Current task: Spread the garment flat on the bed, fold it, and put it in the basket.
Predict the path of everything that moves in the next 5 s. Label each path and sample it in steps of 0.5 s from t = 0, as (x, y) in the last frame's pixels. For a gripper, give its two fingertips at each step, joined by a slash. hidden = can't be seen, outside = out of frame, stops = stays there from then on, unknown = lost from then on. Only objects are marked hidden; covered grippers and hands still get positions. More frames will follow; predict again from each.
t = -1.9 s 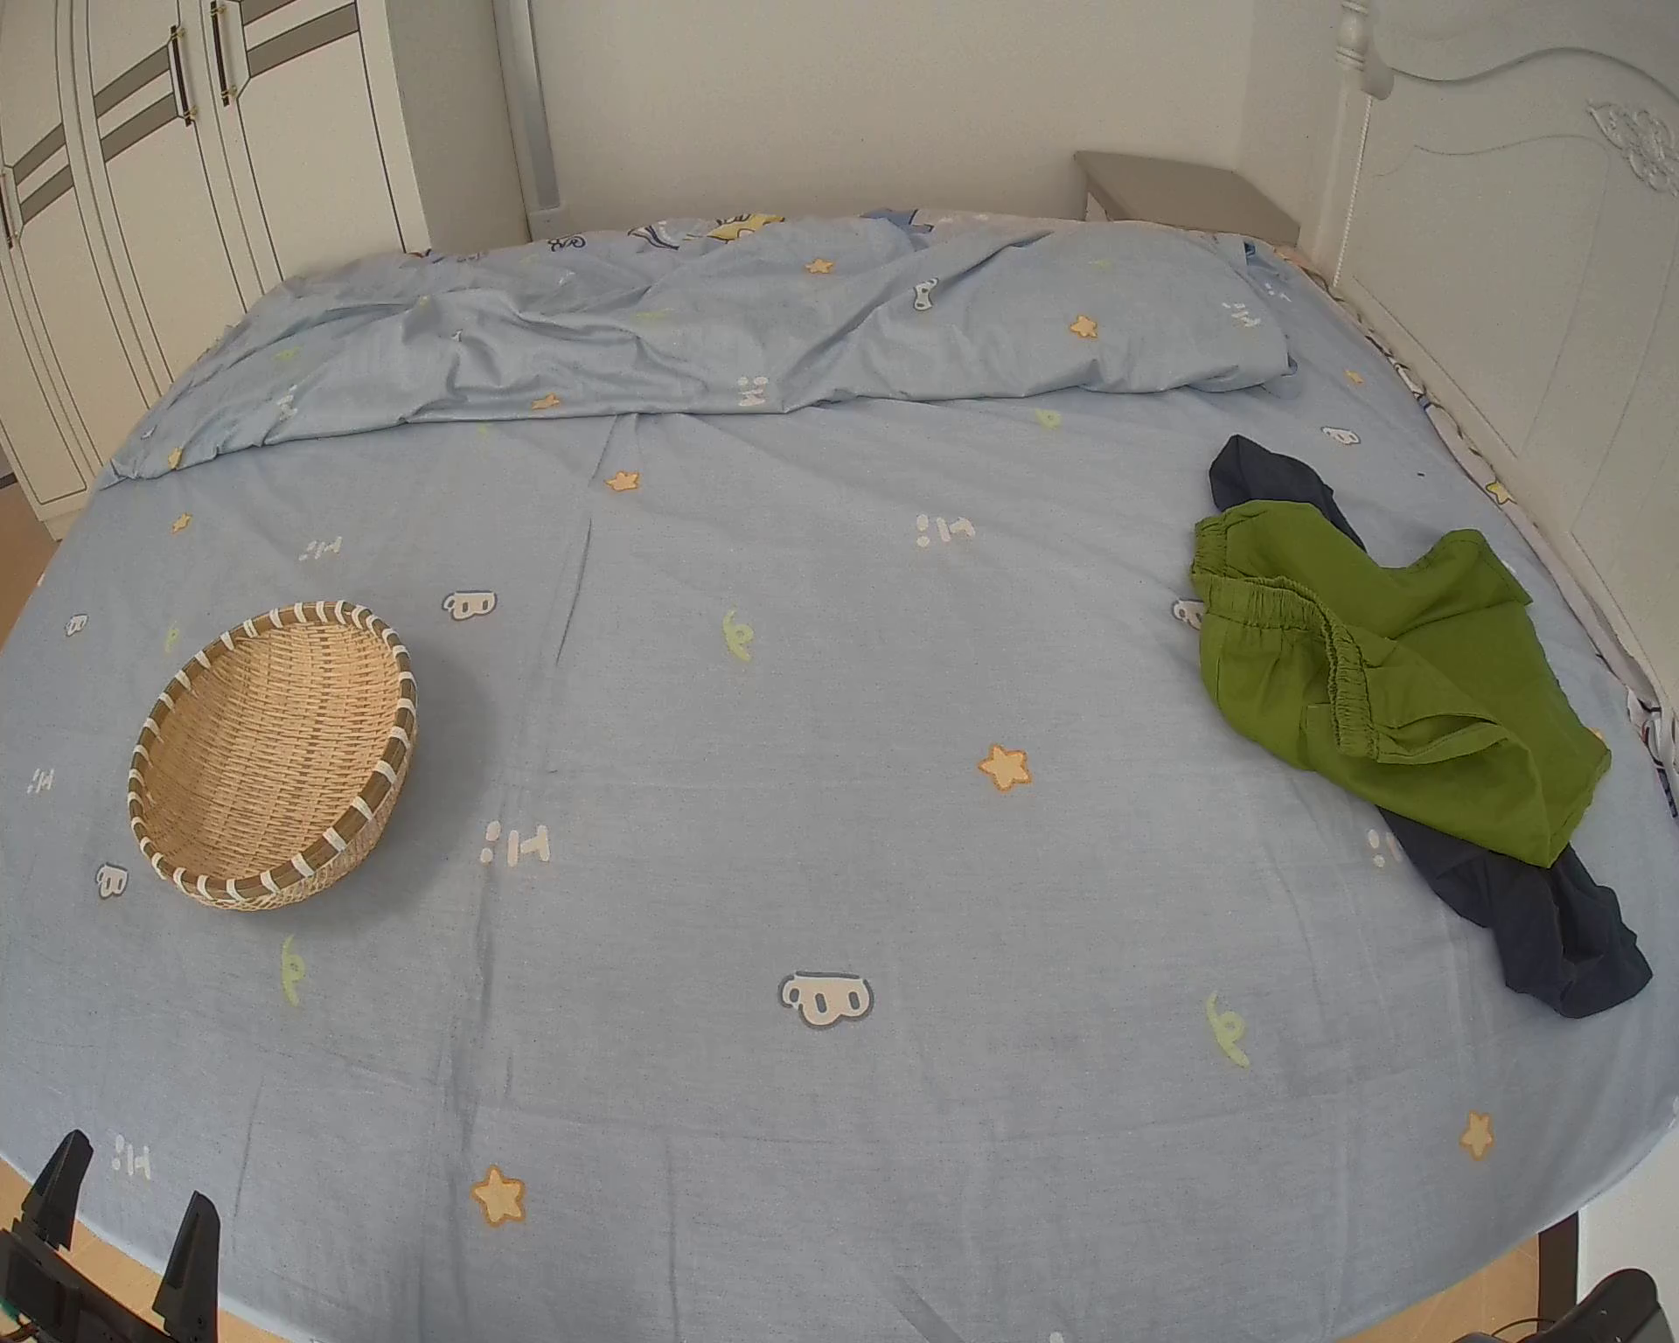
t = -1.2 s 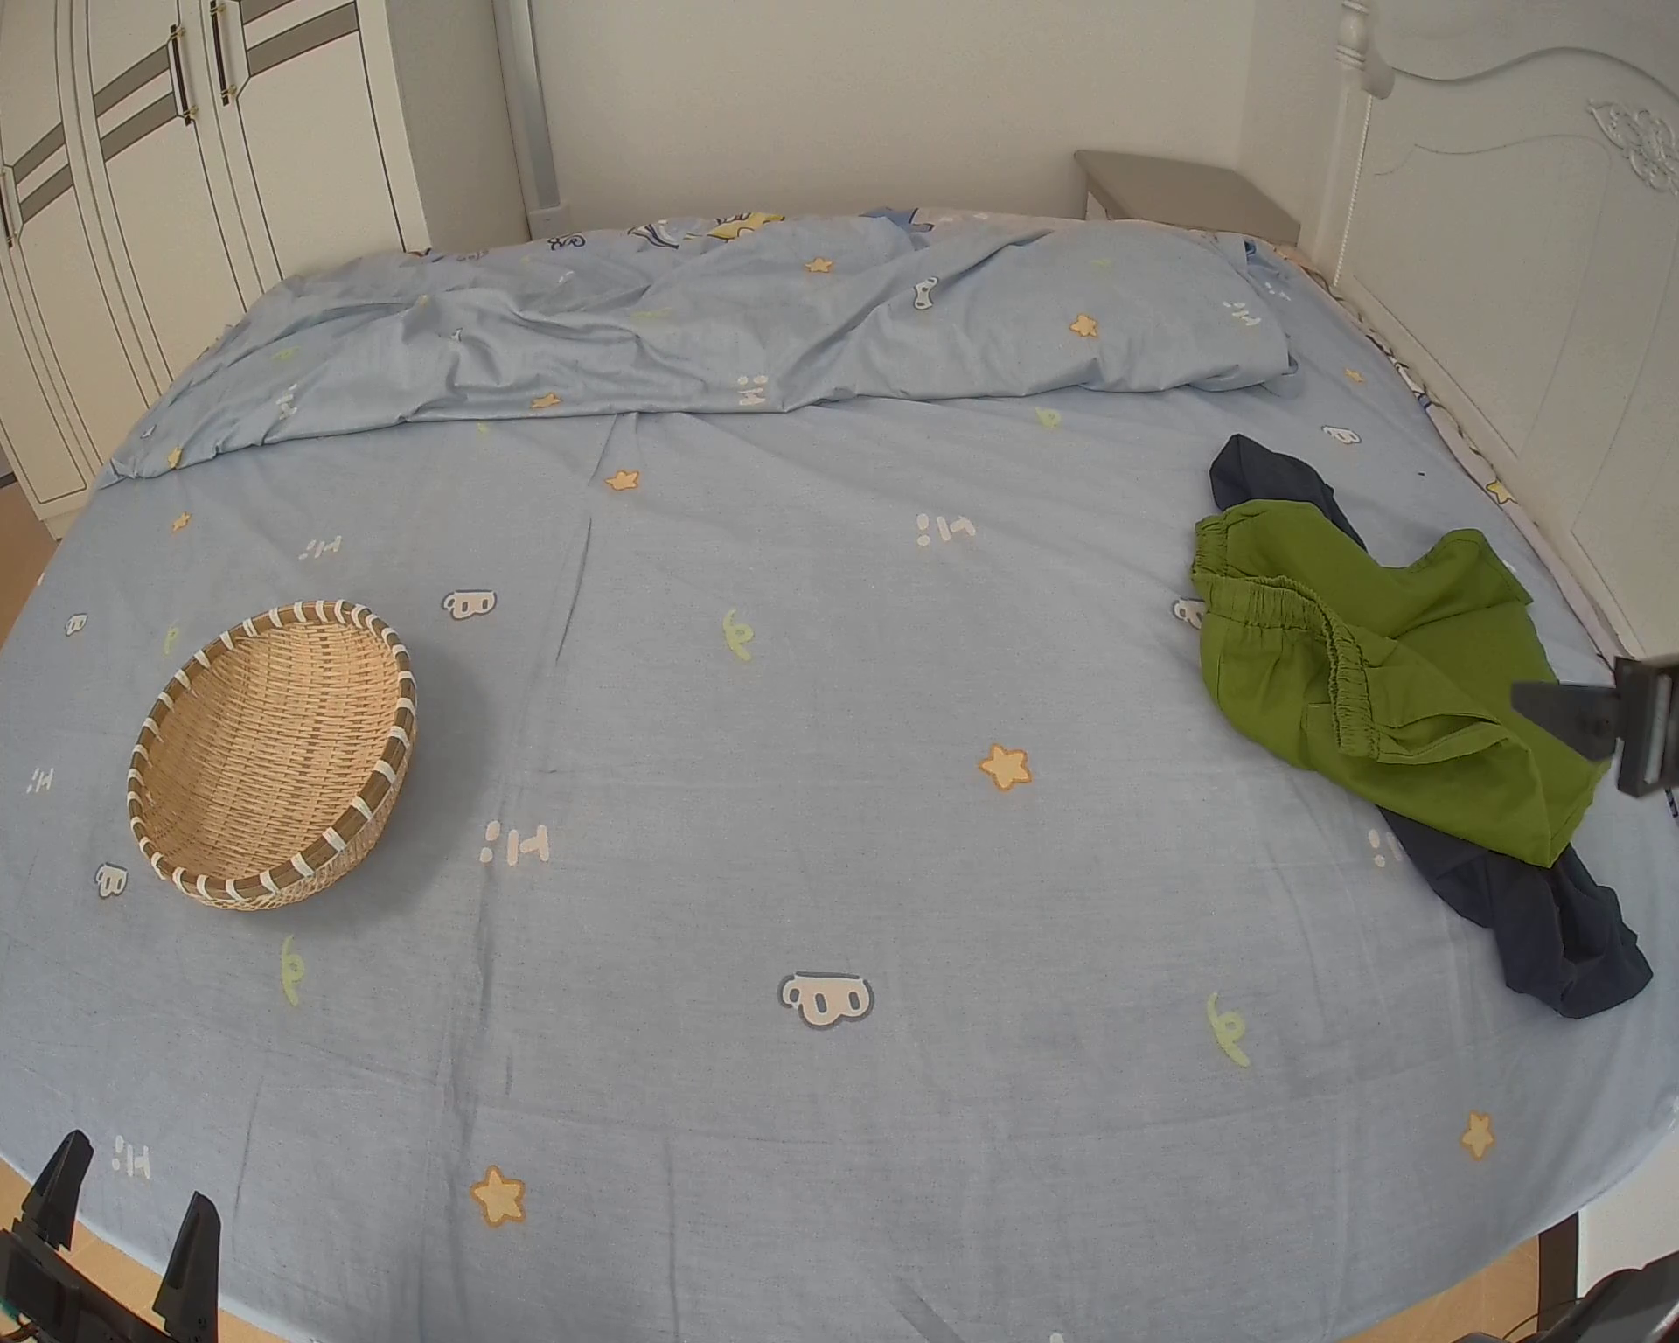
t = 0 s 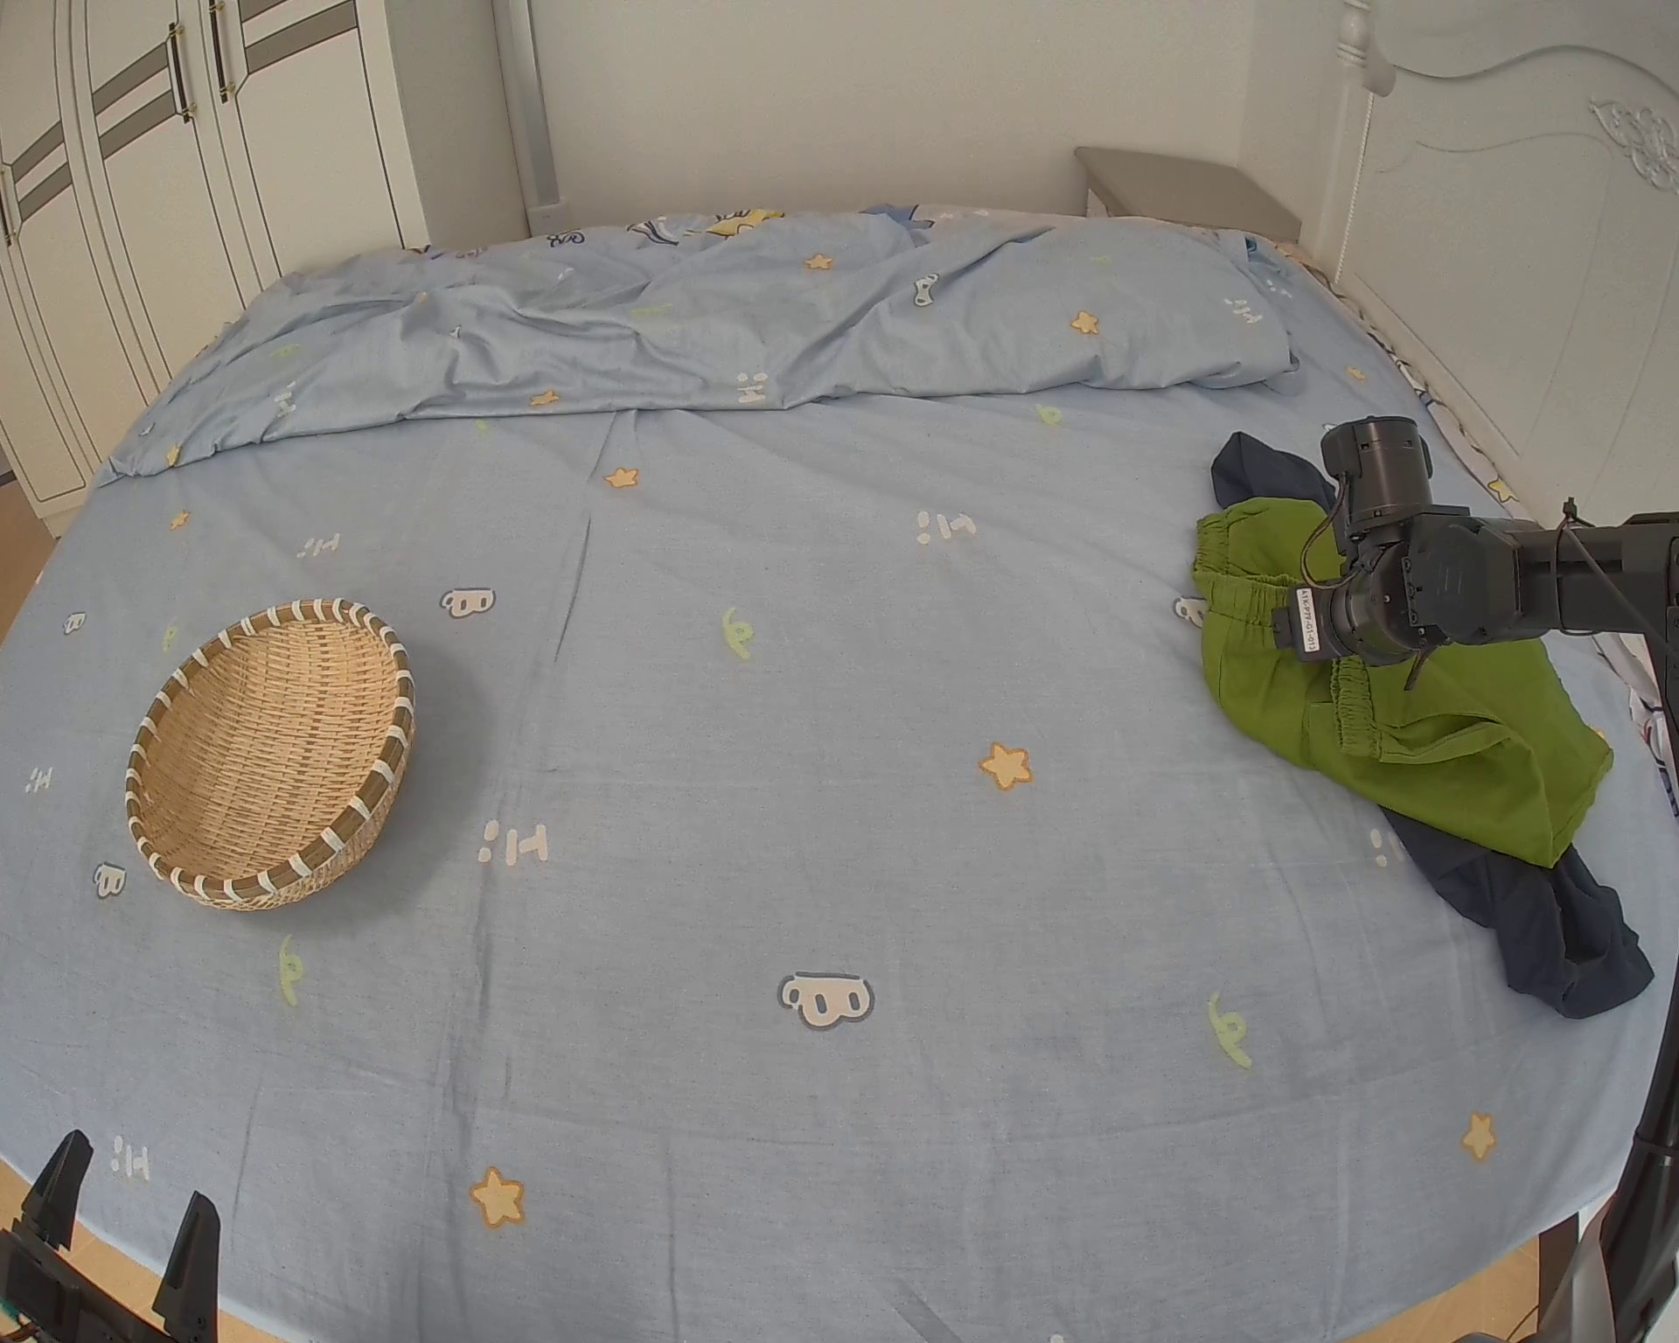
green drawstring shorts: (1393, 674) (1399, 677) (1361, 712) (1261, 775) (1089, 887) (1020, 965) stops
robot's left gripper: (77, 1126)/(194, 1191) (77, 1126)/(194, 1191) (77, 1126)/(194, 1191) (77, 1126)/(194, 1191) (77, 1126)/(194, 1191) (77, 1126)/(194, 1191) (78, 1126)/(194, 1191) (61, 1112)/(174, 1181) (94, 1067)/(146, 1168) (376, 1024)/(441, 1056) (634, 1203)/(727, 1214)
robot's right gripper: (1277, 635)/(1385, 614) (1333, 637)/(1345, 634) (1333, 667)/(1346, 665) (1161, 721)/(1178, 725) (741, 763)/(766, 768) (622, 1029)/(764, 1023) (718, 975)/(923, 980) (1117, 529)/(1244, 650) (1214, 726)/(1297, 786) (1231, 802)/(1306, 837) (1217, 812)/(1292, 839)

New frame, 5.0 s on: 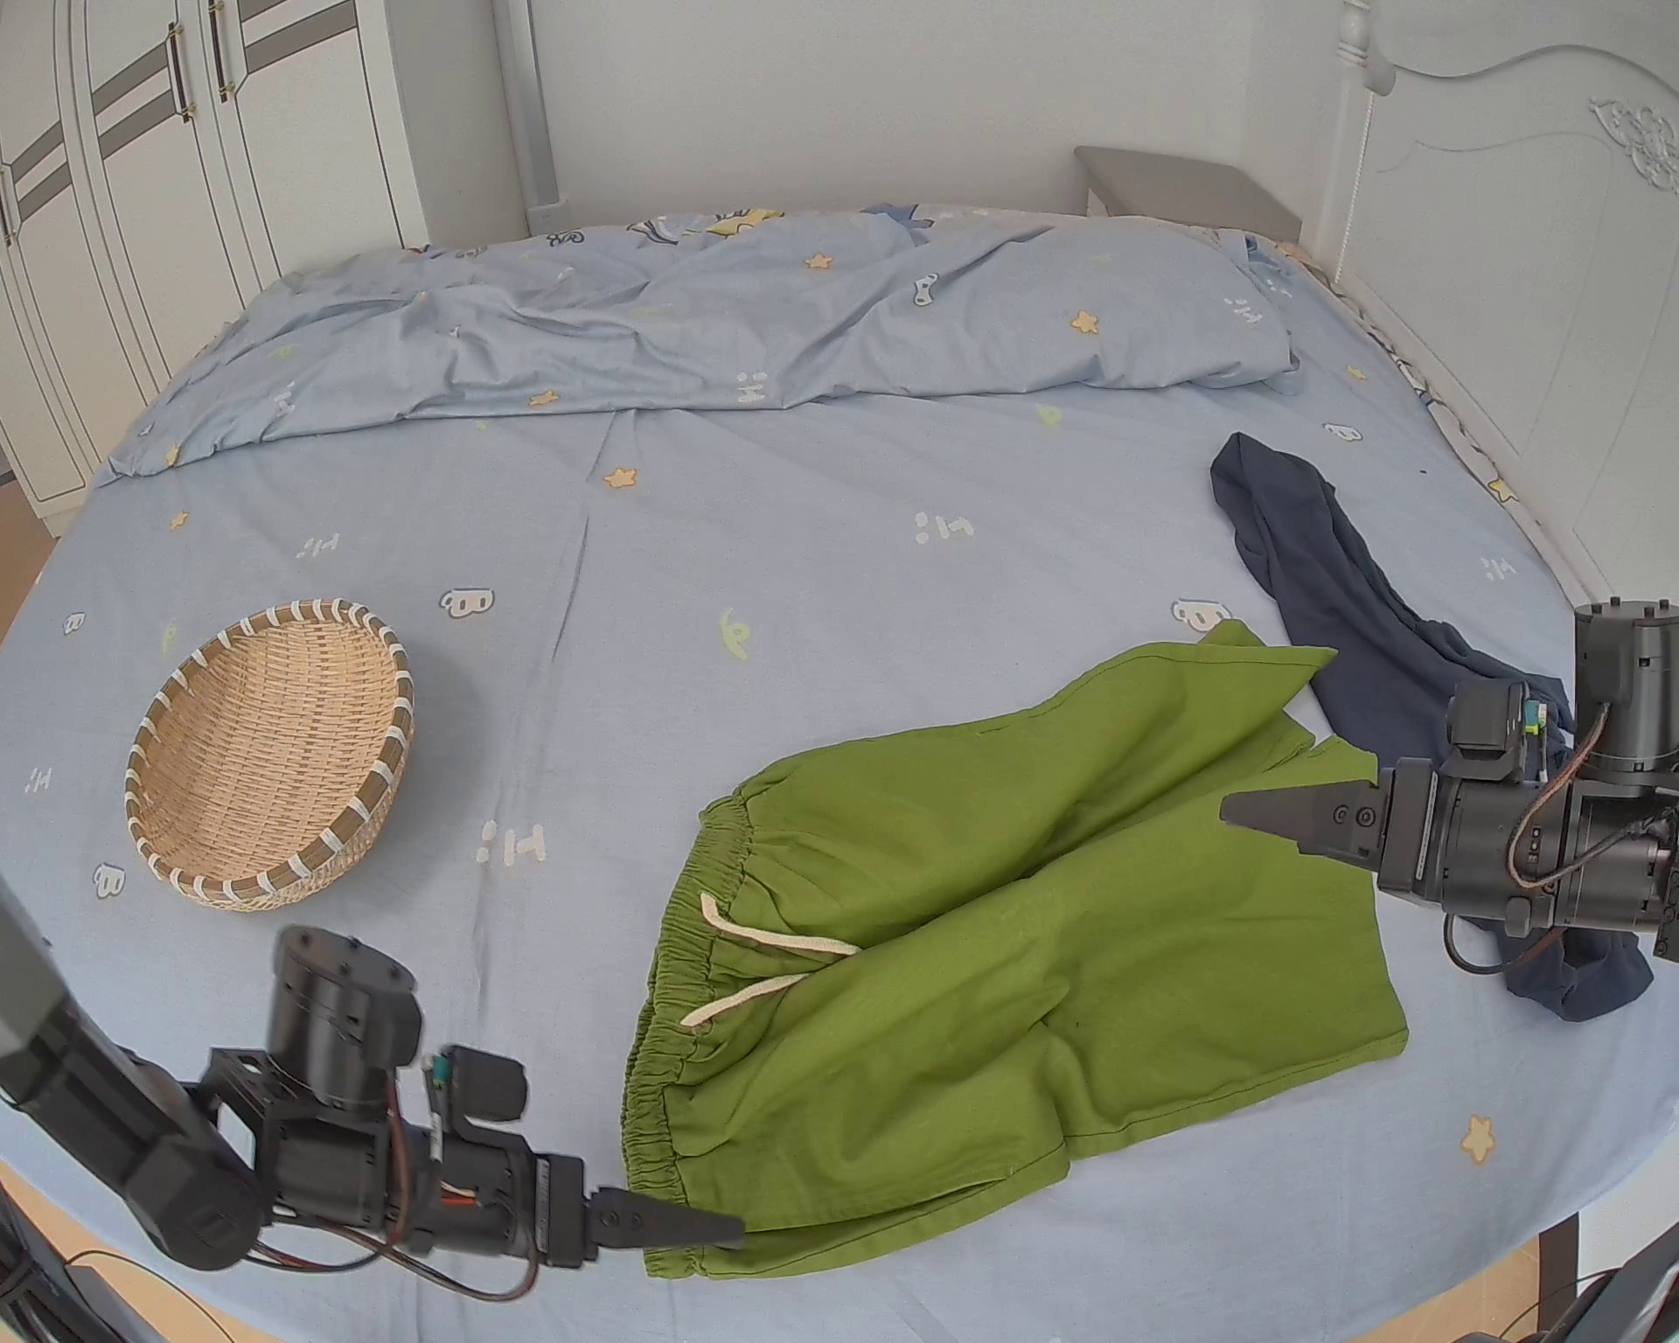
green drawstring shorts: (1020, 960) (1018, 962) (1018, 963) (1018, 963) (1015, 966) (993, 967) (944, 965) (931, 965) (923, 965) (918, 976) (911, 1002)
robot's left gripper: (634, 1203)/(727, 1214) (646, 1259)/(751, 1273) (629, 1215)/(729, 1227) (646, 1199)/(747, 1211) (702, 1225)/(713, 1227) (630, 1186)/(640, 1186) (529, 1135)/(537, 1132) (514, 1125)/(521, 1122) (507, 1121)/(513, 1118) (504, 1122)/(511, 1118) (493, 1168)/(500, 1164)
robot's right gripper: (1217, 812)/(1292, 839) (1210, 838)/(1287, 861) (1204, 849)/(1282, 870) (1203, 850)/(1281, 871) (1208, 846)/(1286, 869) (1237, 885)/(1314, 911) (1326, 997)/(1388, 1011) (1286, 1068)/(1349, 1072) (1258, 1055)/(1315, 1060) (1281, 1066)/(1289, 1067) (1295, 1089)/(1299, 1090)

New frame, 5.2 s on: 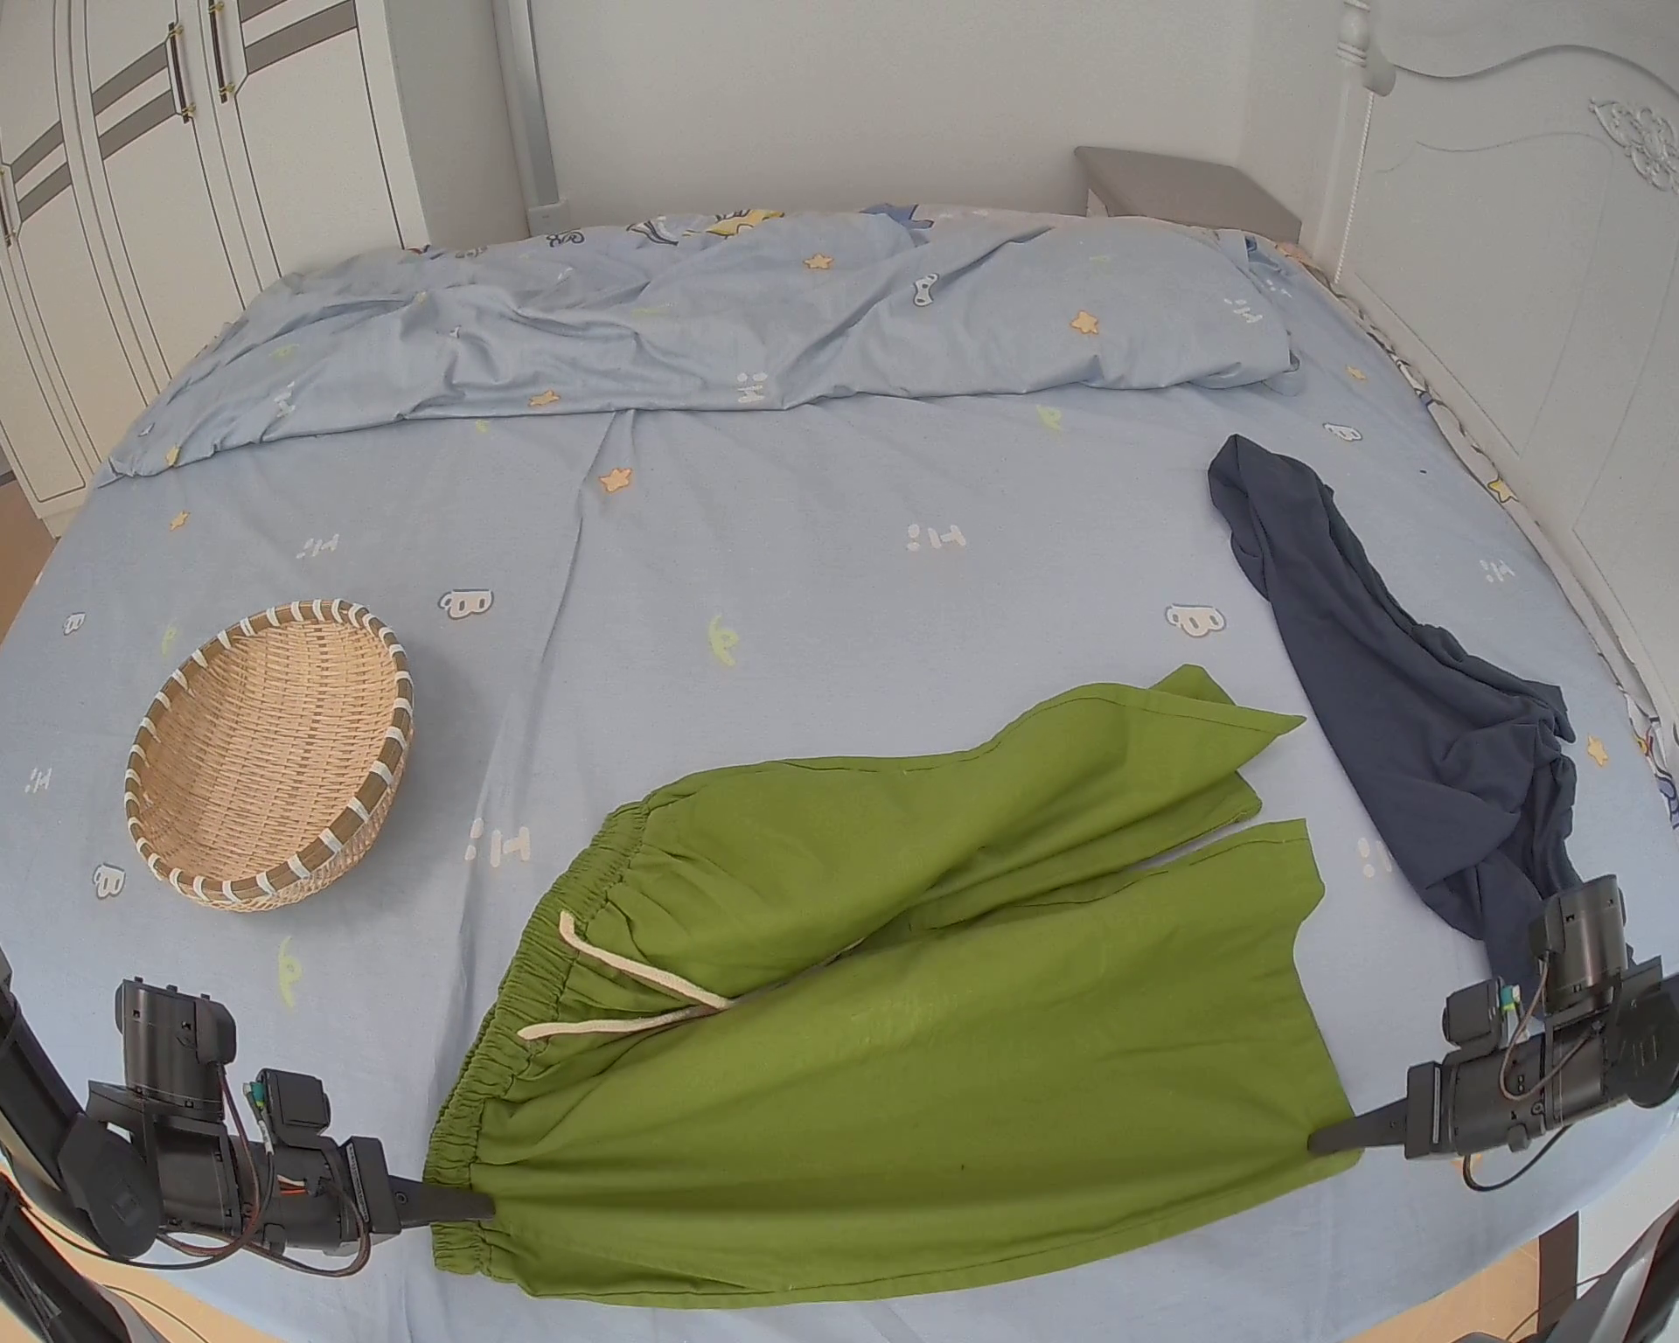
green drawstring shorts: (908, 1012) (903, 1040) (900, 1052) (902, 1060) (902, 1060) (902, 1060) (902, 1060) (902, 1060) (902, 1059) (899, 1054) (889, 1042)
robot's left gripper: (469, 1195)/(476, 1192) (455, 1219)/(463, 1217) (456, 1256)/(464, 1254) (467, 1297)/(476, 1296) (436, 1295)/(512, 1292) (383, 1082)/(432, 1016) (427, 819)/(482, 721) (537, 893)/(602, 814) (583, 896)/(654, 823) (610, 868)/(618, 860) (569, 805)/(577, 796)
robot's right gripper: (1308, 1137)/(1312, 1137) (1321, 1223)/(1325, 1222) (1324, 1235)/(1328, 1235) (1332, 1217)/(1336, 1217) (1303, 1216)/(1361, 1215) (1348, 1093)/(1403, 1091) (1387, 754)/(1438, 762) (1307, 687)/(1363, 700) (1298, 694)/(1355, 707) (1298, 696)/(1354, 709) (1300, 664)/(1356, 680)

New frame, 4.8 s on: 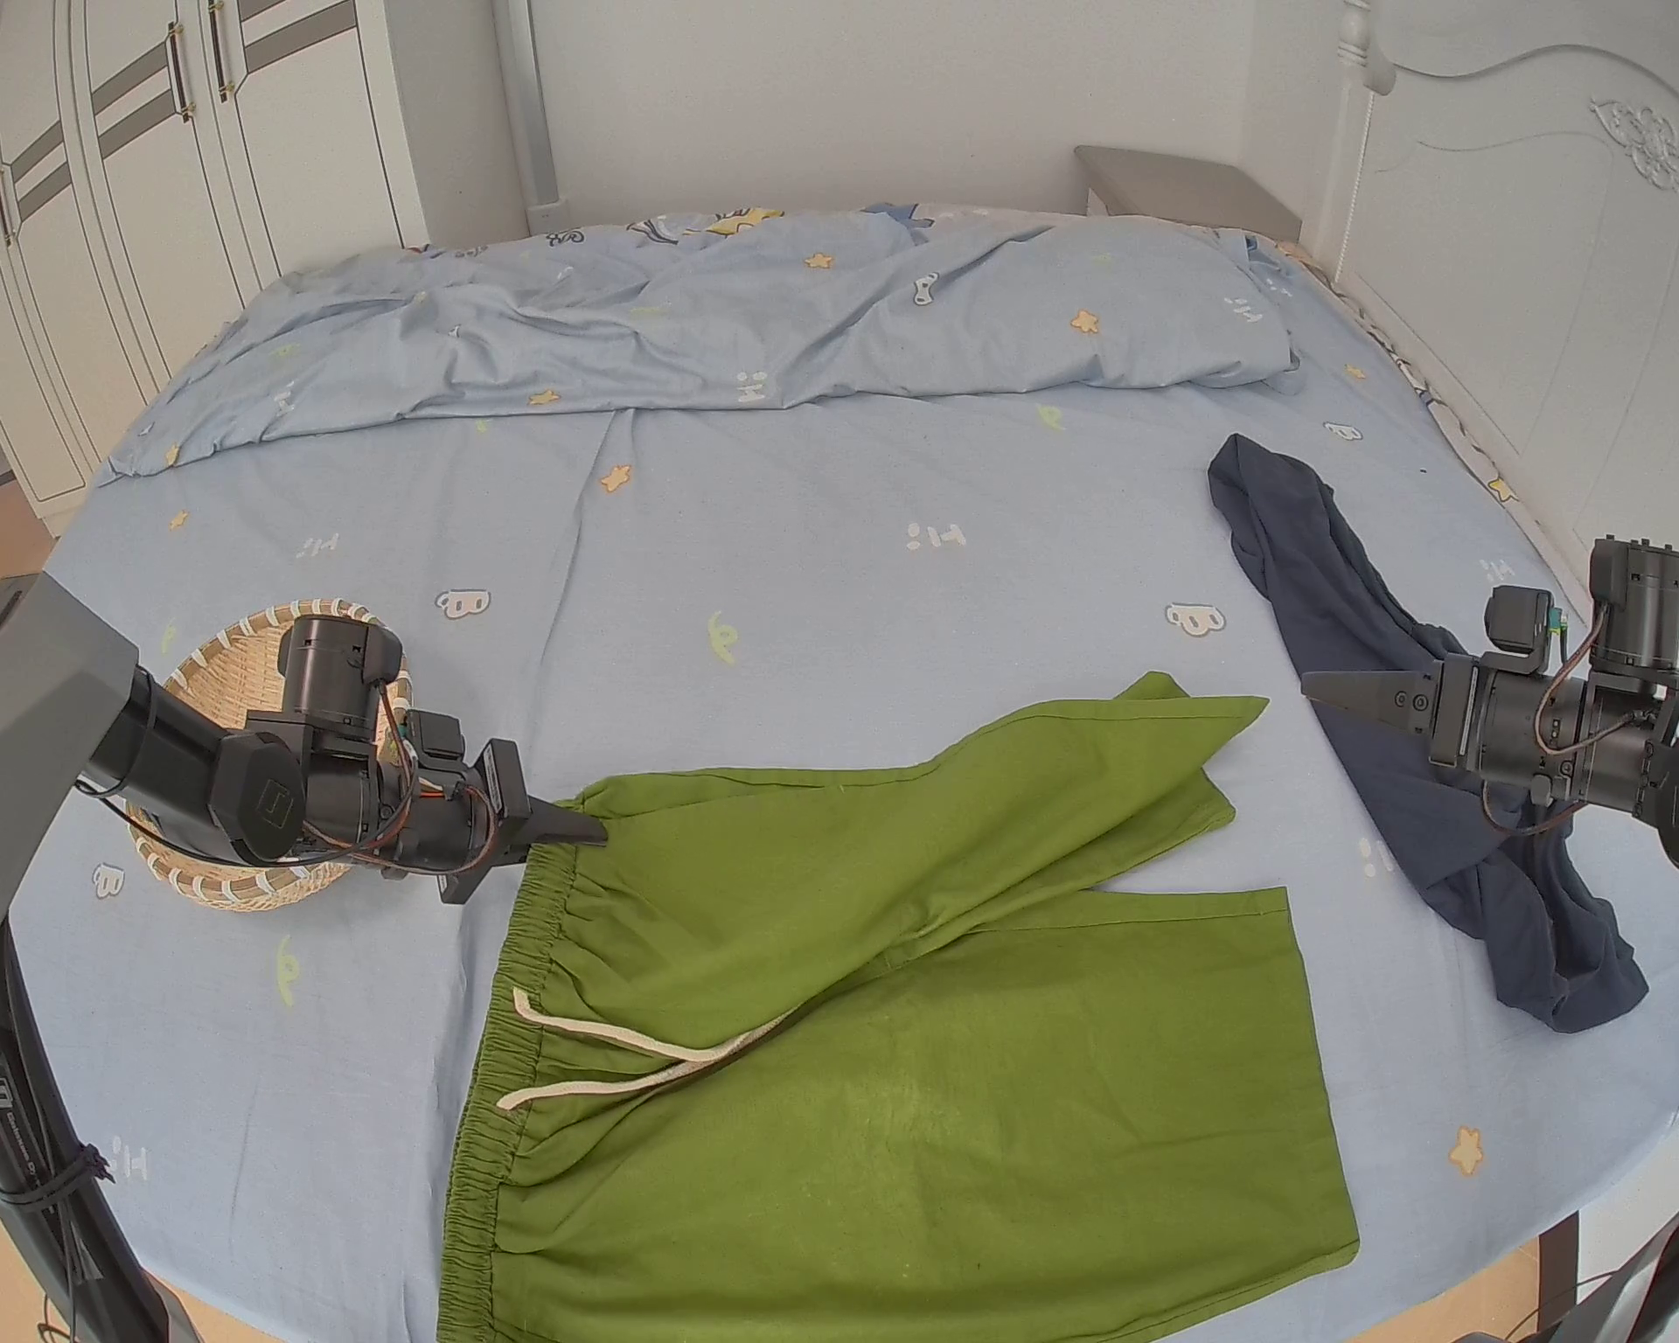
green drawstring shorts: (895, 1049) (881, 1031) (874, 1020) (874, 1020) (874, 1020) (874, 1020) (874, 1018) (875, 999) (881, 984) (884, 970) (883, 956)
robot's left gripper: (586, 834)/(594, 825) (554, 784)/(562, 775) (528, 767)/(536, 758) (529, 771)/(537, 762) (528, 772)/(536, 763) (528, 772)/(536, 763) (527, 768)/(534, 759) (521, 767)/(529, 758) (512, 746)/(519, 738) (510, 744)/(516, 736) (508, 726)/(515, 719)
robot's right gripper: (1300, 688)/(1356, 702) (1275, 602)/(1333, 624) (1238, 588)/(1293, 607) (1197, 613)/(1243, 625) (1160, 654)/(1201, 660) (1149, 666)/(1189, 672) (1175, 672)/(1178, 672) (1202, 632)/(1205, 633) (1253, 618)/(1255, 619) (1304, 627)/(1306, 627) (1327, 633)/(1330, 633)

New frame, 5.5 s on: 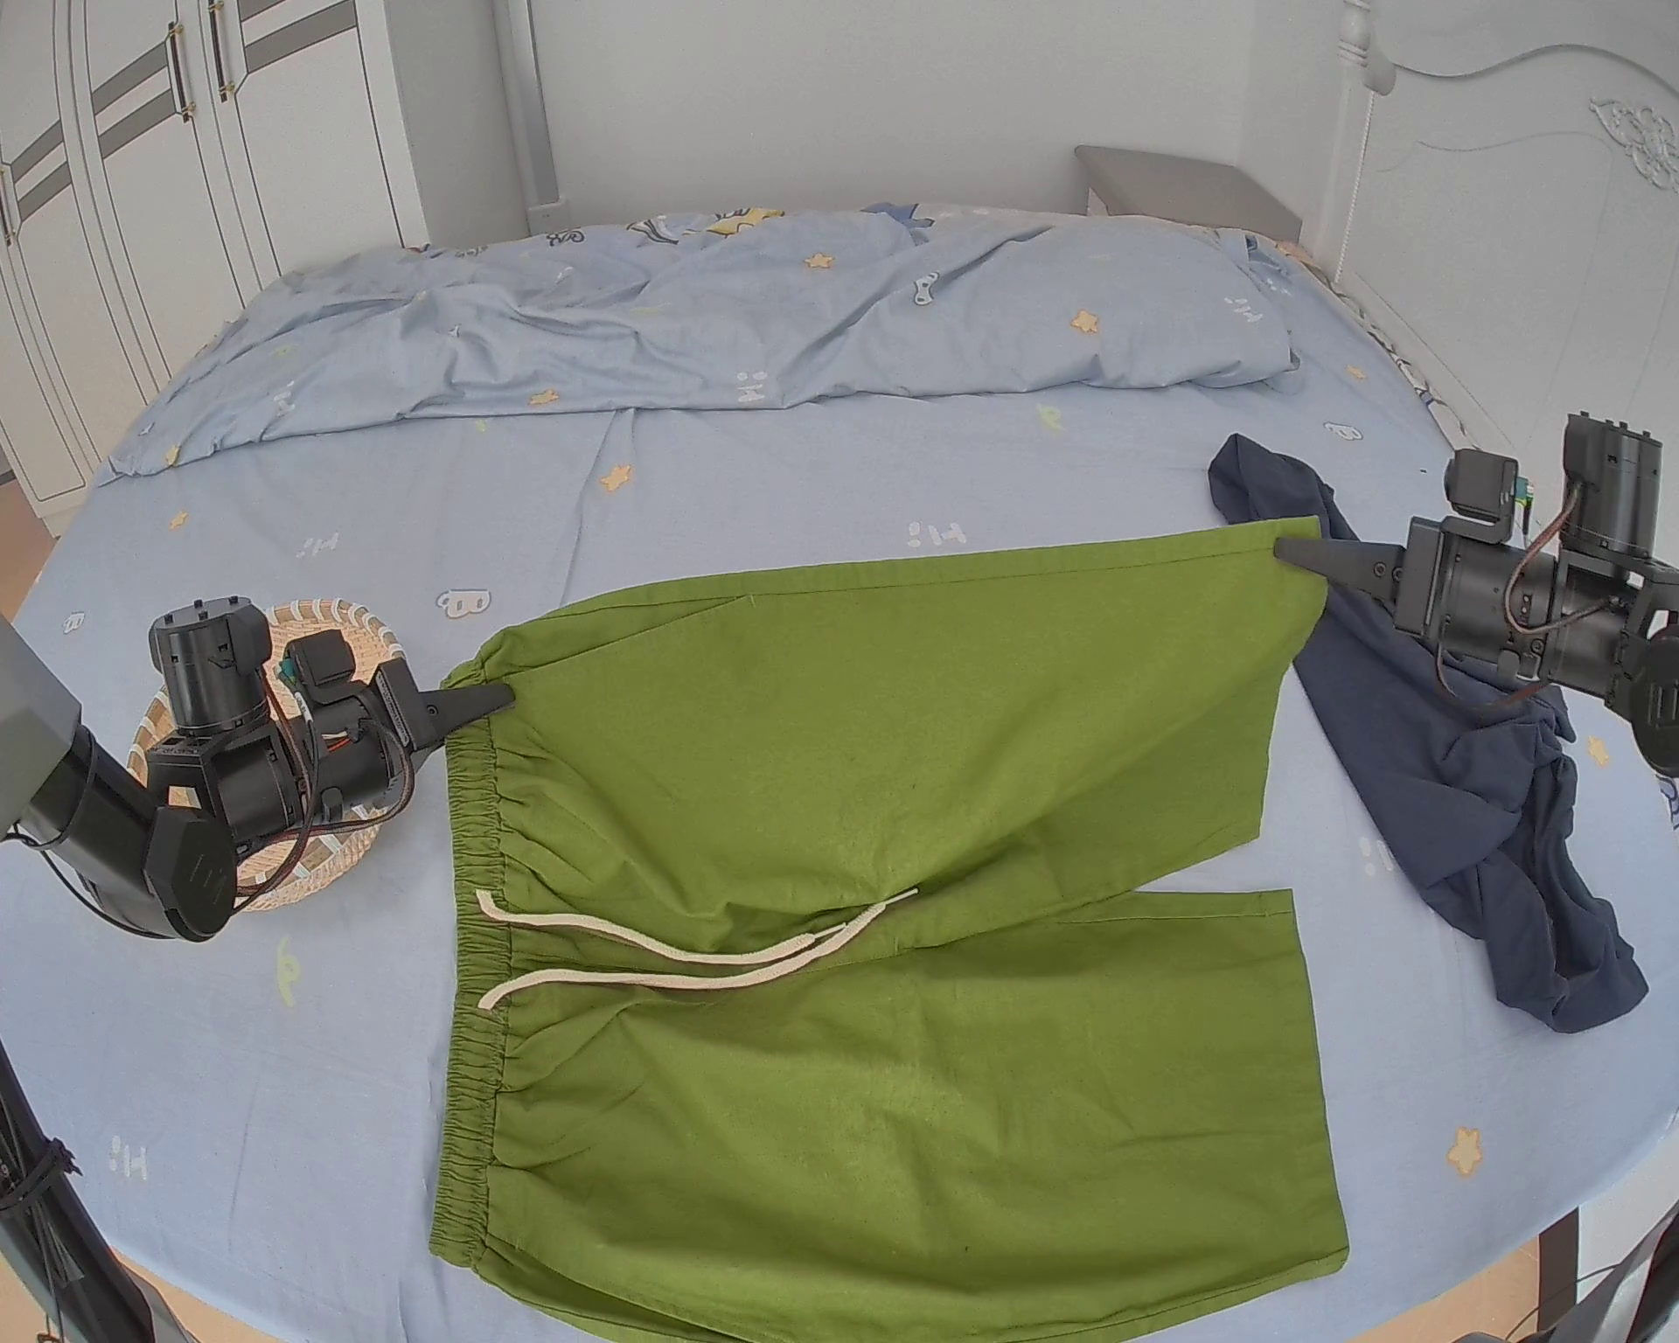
robot's left gripper: (491, 692)/(497, 685) (482, 690)/(488, 683) (479, 689)/(486, 682) (479, 668)/(485, 662) (479, 656)/(485, 649) (469, 676)/(516, 630) (446, 623)/(497, 571) (413, 632)/(463, 573) (420, 962)/(472, 909) (419, 1167)/(489, 1144) (440, 1189)/(517, 1189)
robot's right gripper: (1271, 551)/(1274, 552) (1207, 512)/(1211, 513) (1171, 499)/(1175, 501) (1149, 507)/(1153, 509) (1137, 532)/(1142, 533) (1101, 539)/(1161, 560) (1135, 499)/(1193, 530) (1186, 566)/(1245, 607) (1251, 835)/(1306, 859) (1299, 922)/(1342, 918) (1304, 927)/(1345, 921)

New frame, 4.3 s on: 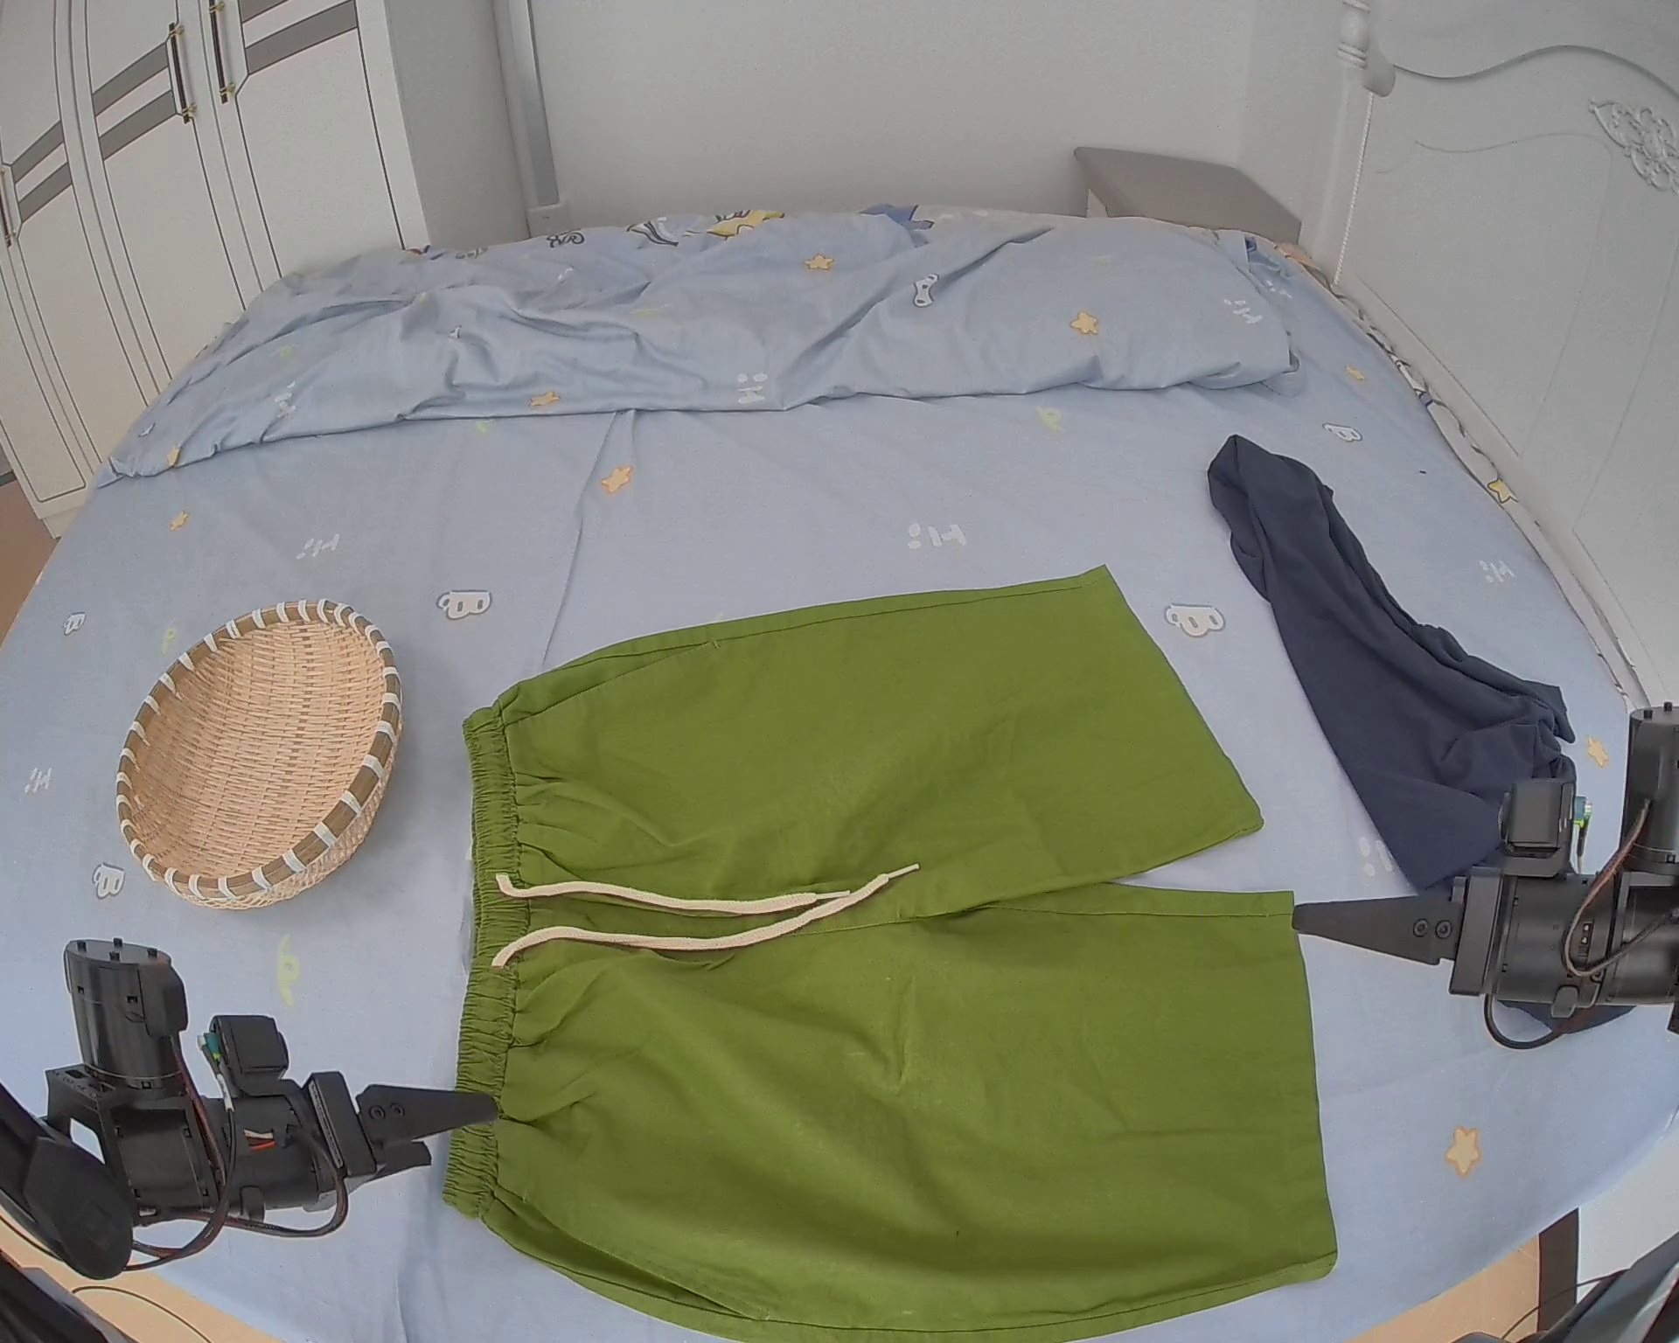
robot's left gripper: (421, 1136)/(482, 1093) (429, 1179)/(500, 1164) (447, 1194)/(524, 1193) (457, 1177)/(532, 1177) (465, 1171)/(472, 1170) stops
robot's right gripper: (1289, 920)/(1335, 922) (1304, 925)/(1346, 919) (1299, 937)/(1340, 929) (1296, 944)/(1337, 935) (1293, 977)/(1337, 965) (1290, 1187)/(1342, 1160) (1272, 1272)/(1334, 1249) (1240, 1315)/(1307, 1285) (1223, 1287)/(1288, 1258) (1255, 1263)/(1283, 1253) (1275, 1253)/(1279, 1251)

